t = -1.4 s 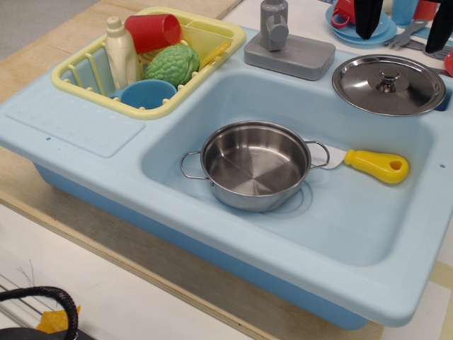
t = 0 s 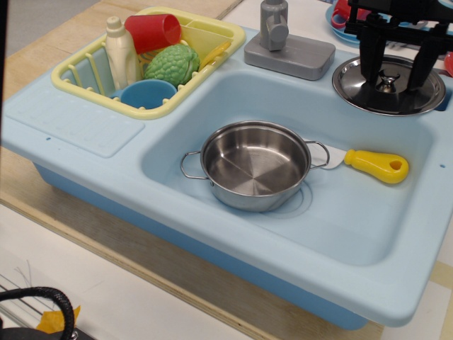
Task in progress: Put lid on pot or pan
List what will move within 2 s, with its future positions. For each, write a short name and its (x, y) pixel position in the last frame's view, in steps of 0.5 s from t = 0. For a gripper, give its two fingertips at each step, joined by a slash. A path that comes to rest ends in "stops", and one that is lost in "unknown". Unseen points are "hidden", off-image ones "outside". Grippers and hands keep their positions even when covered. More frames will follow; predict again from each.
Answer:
round steel lid: (389, 85) (388, 89) (390, 96) (333, 117) (281, 129)
black robot gripper: (369, 84)/(413, 90) (373, 88)/(402, 93) (376, 96)/(402, 100) (319, 117)/(345, 119) (267, 130)/(293, 130)

